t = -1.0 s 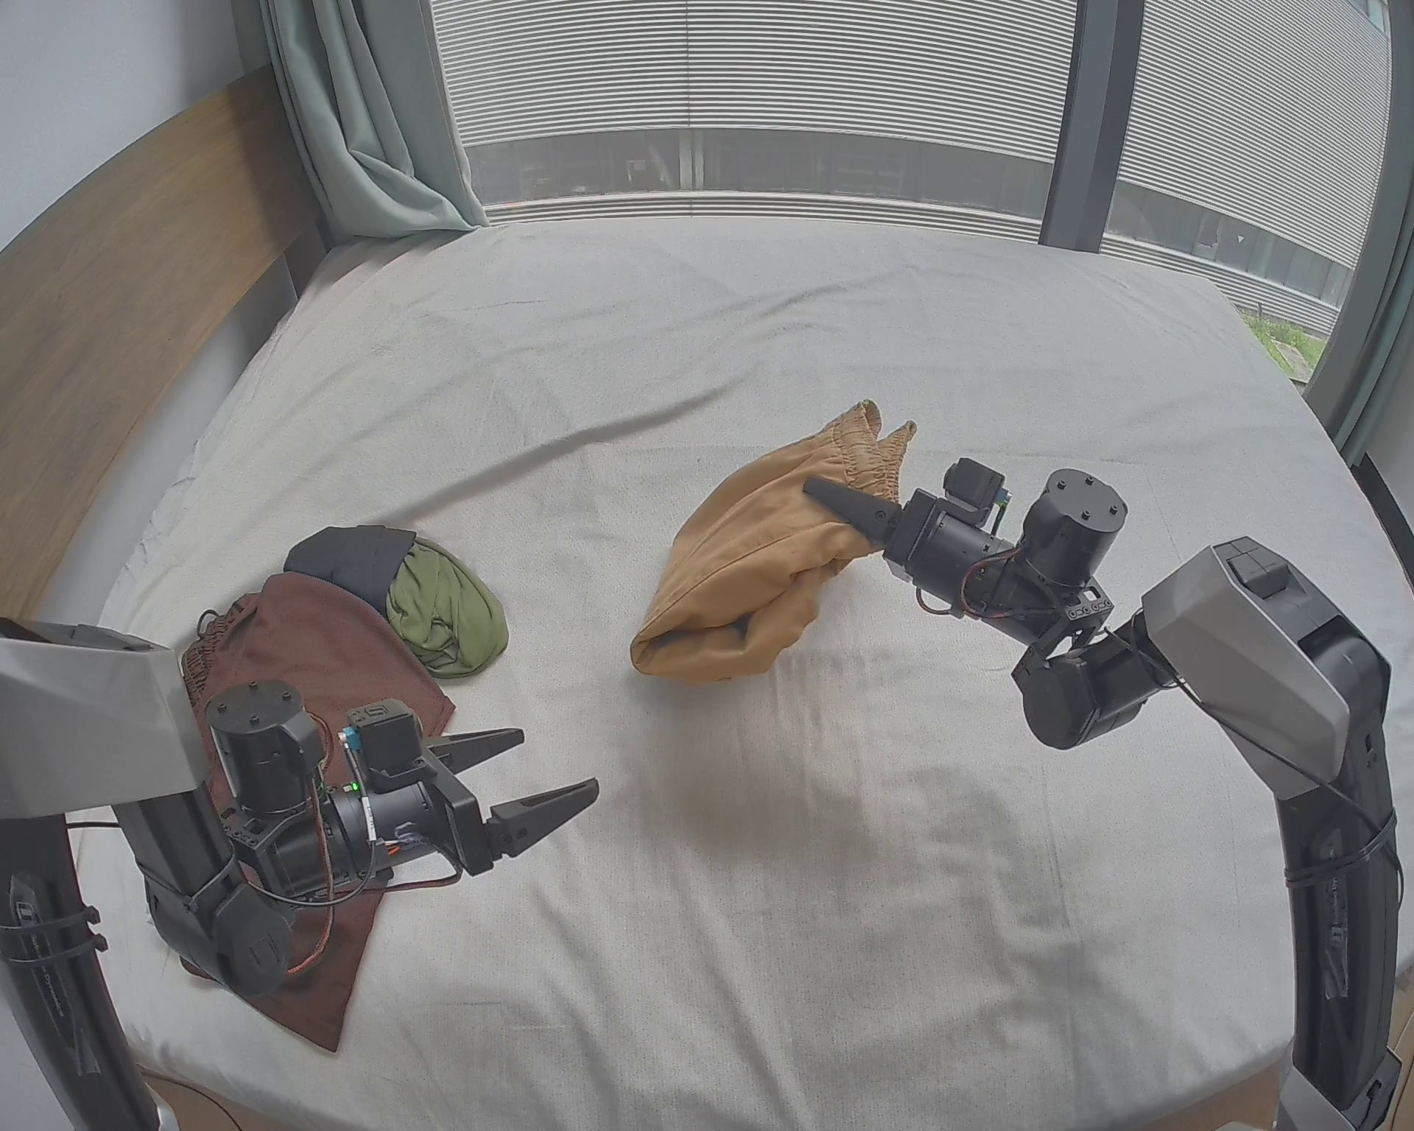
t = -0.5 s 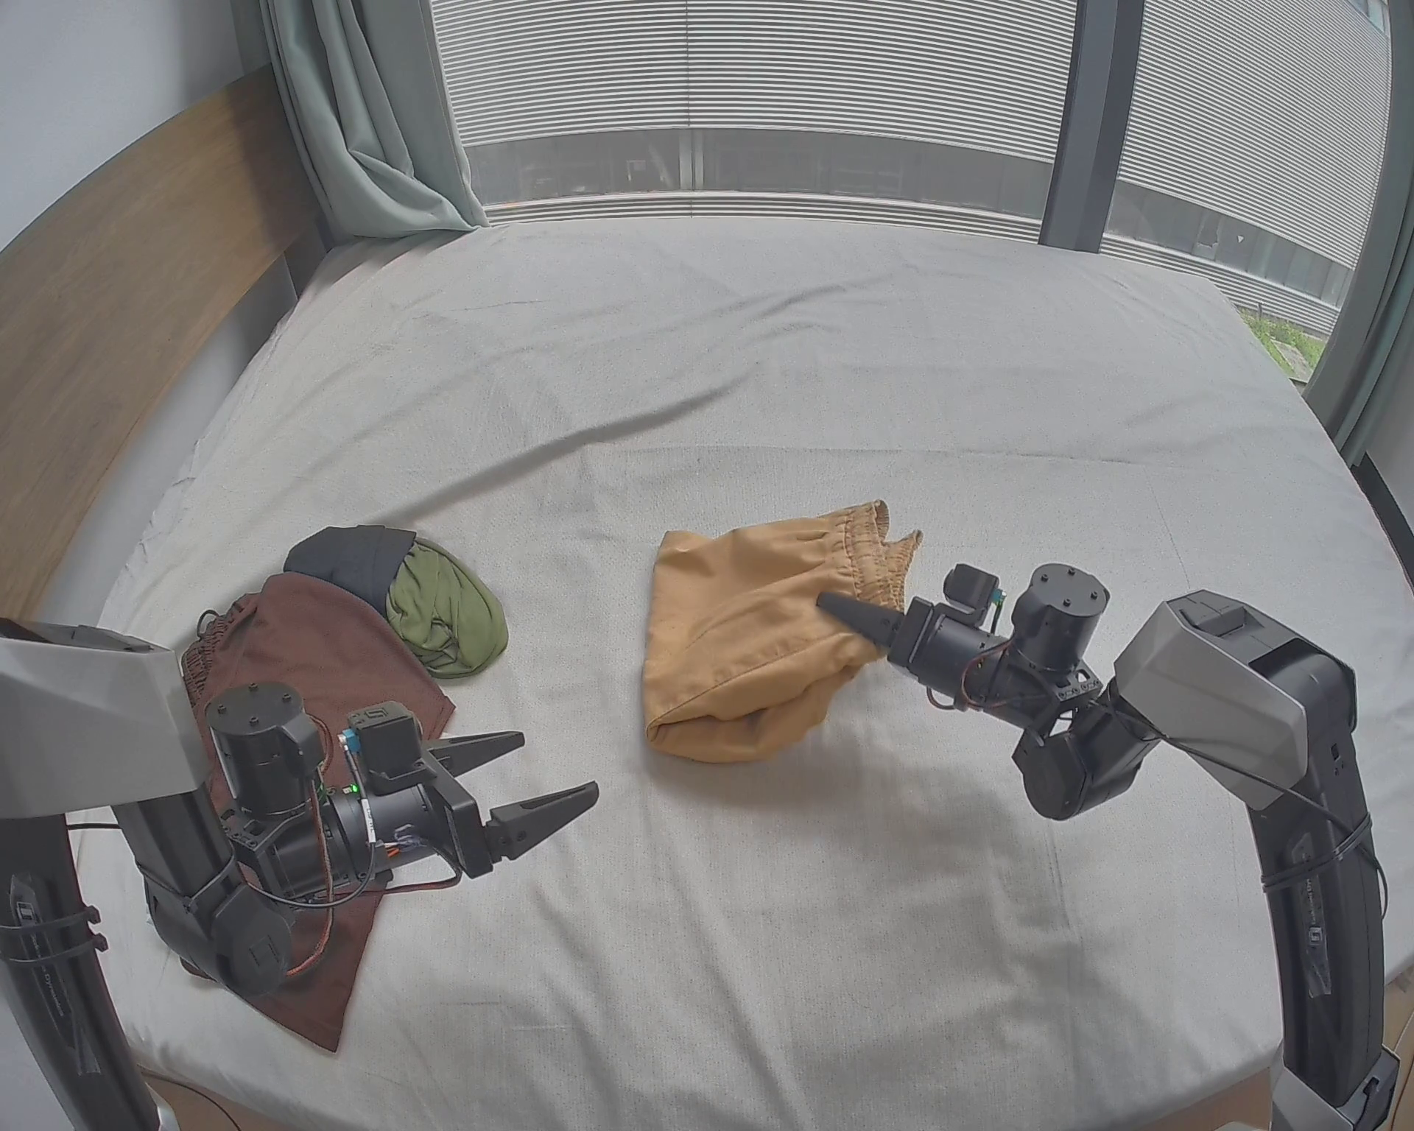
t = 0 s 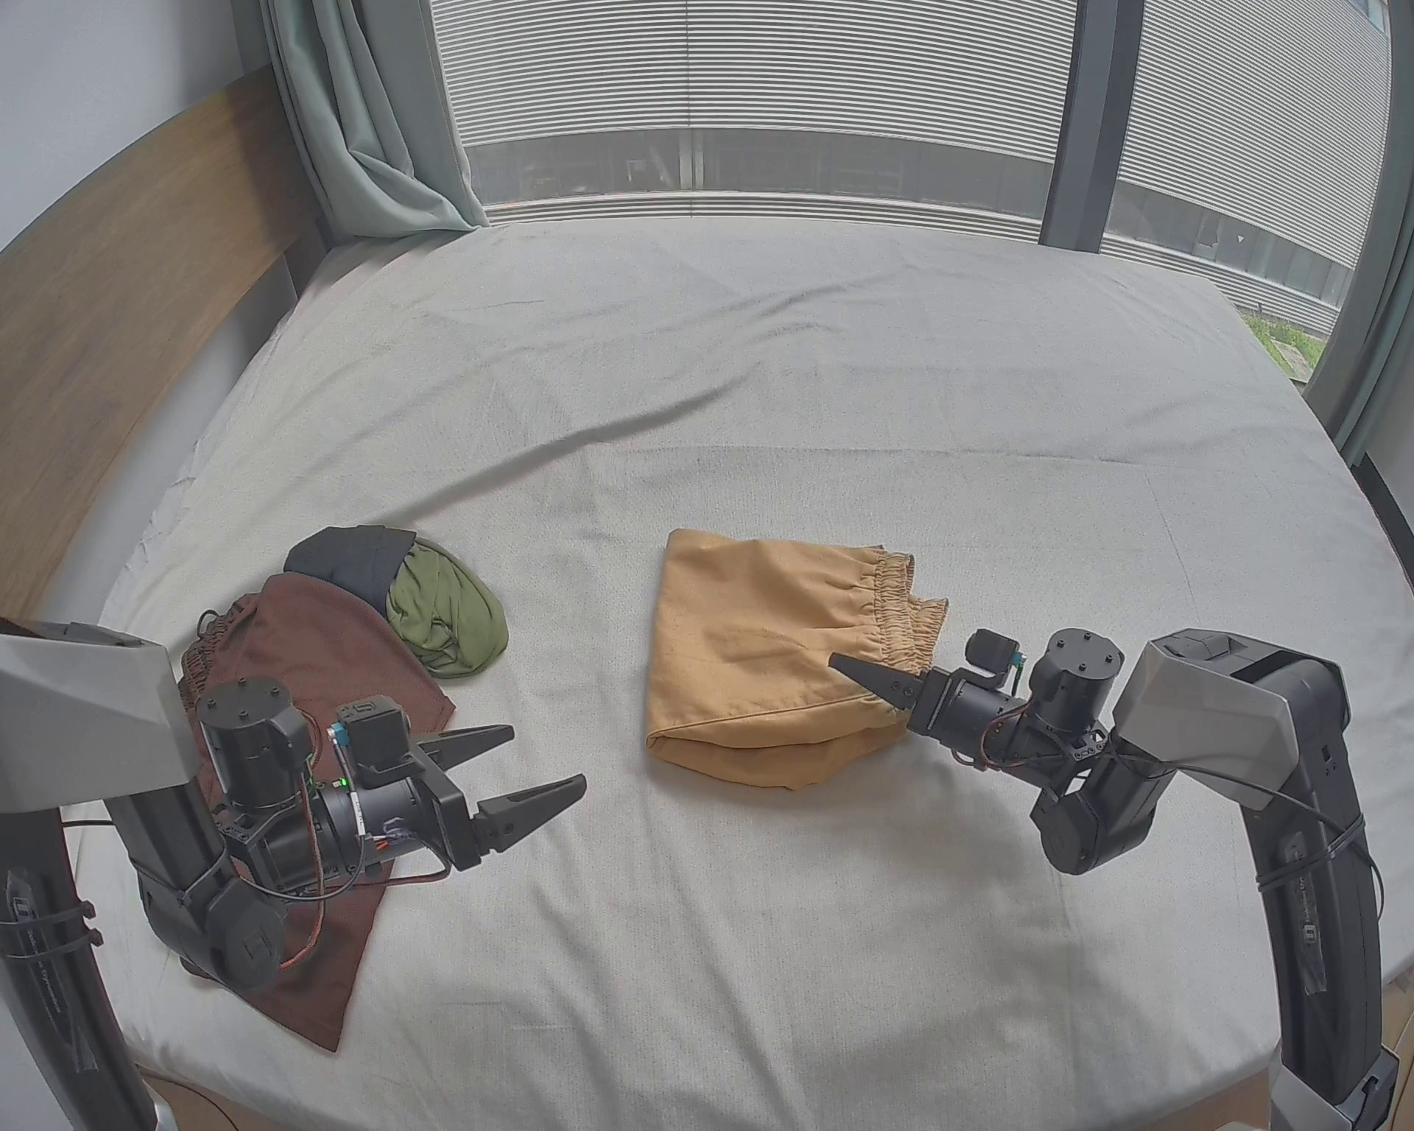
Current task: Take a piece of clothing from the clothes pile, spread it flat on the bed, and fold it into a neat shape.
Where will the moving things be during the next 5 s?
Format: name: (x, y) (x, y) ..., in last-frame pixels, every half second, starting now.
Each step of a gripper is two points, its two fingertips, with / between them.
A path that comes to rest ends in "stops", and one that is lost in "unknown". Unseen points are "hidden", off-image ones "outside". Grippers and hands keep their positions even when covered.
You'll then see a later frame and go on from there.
robot's left gripper: (513, 734)/(581, 785) (507, 720)/(575, 772) (502, 712)/(572, 766) (502, 712)/(571, 765) (502, 714)/(572, 767) (540, 729)/(589, 827) (504, 765)/(570, 933) (389, 744)/(469, 915) (241, 813)/(313, 972) (164, 974)/(244, 1101) (48, 933)/(143, 985)
robot's right gripper: (835, 657)/(868, 668) (858, 821)/(905, 806) (842, 758)/(887, 737) (829, 652)/(872, 648) (830, 678)/(875, 679) (922, 567)/(970, 569) (1178, 595)/(1226, 555) (1345, 697)/(1372, 625) (1360, 931)/(1401, 821) (1327, 958)/(1403, 873) (1343, 935)/outside

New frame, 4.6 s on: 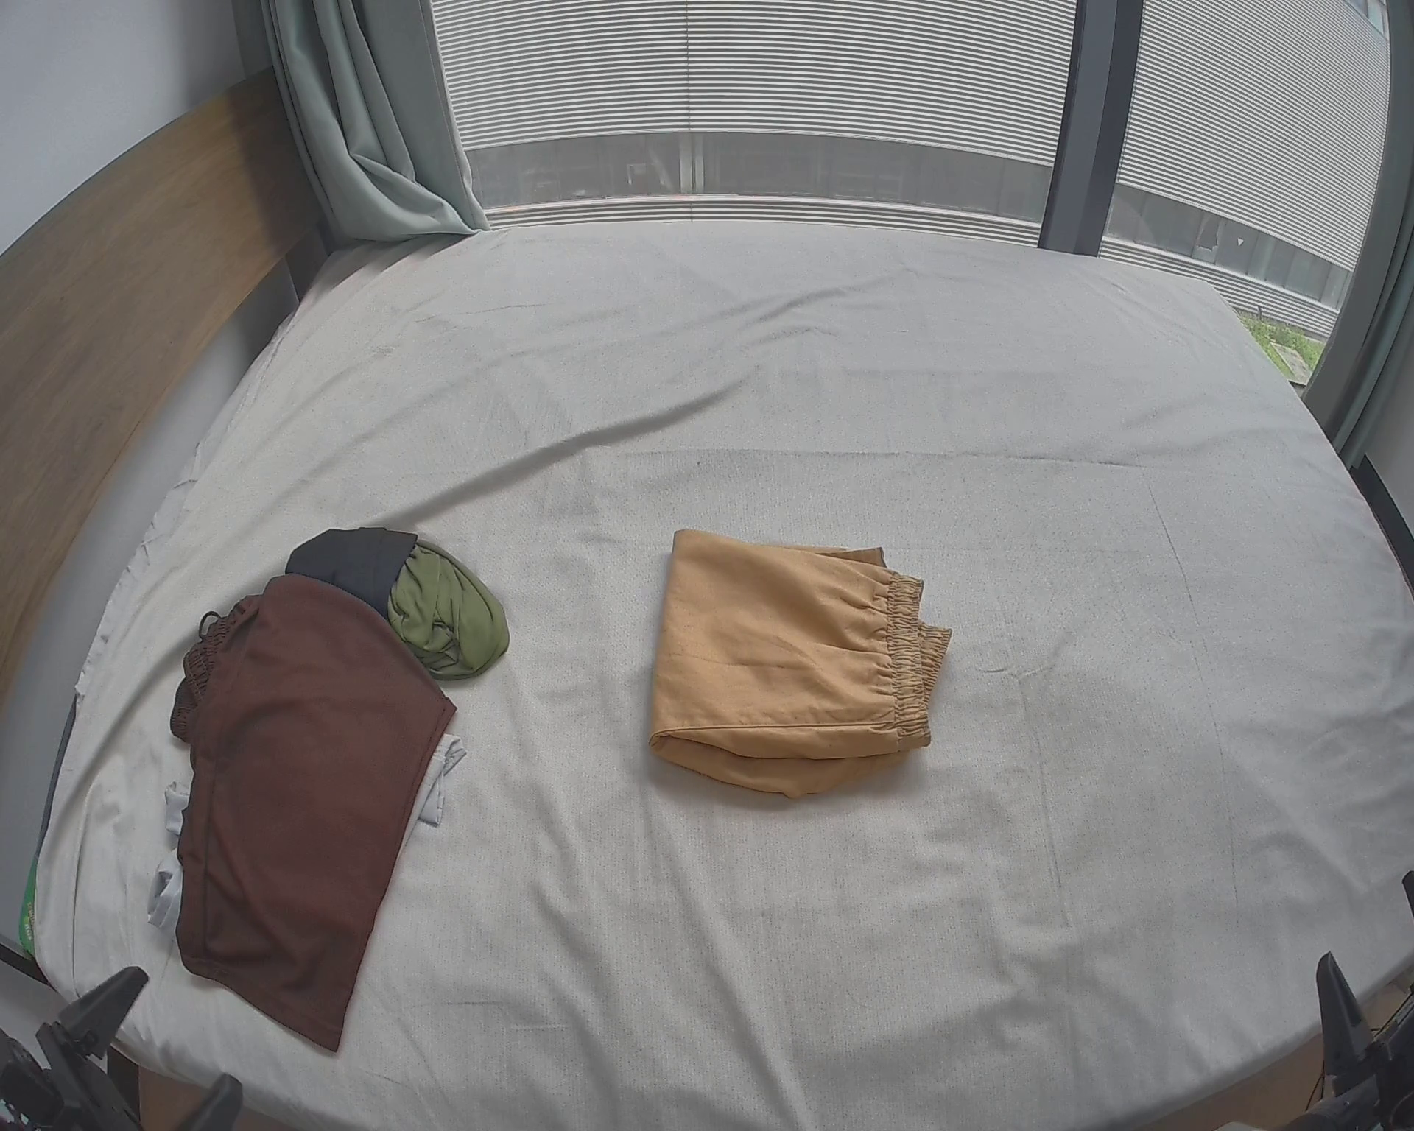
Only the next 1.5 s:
robot's left gripper: (142, 972)/(228, 1075) (36, 928)/(136, 980) (35, 934)/(133, 979) (70, 949)/(173, 1013)

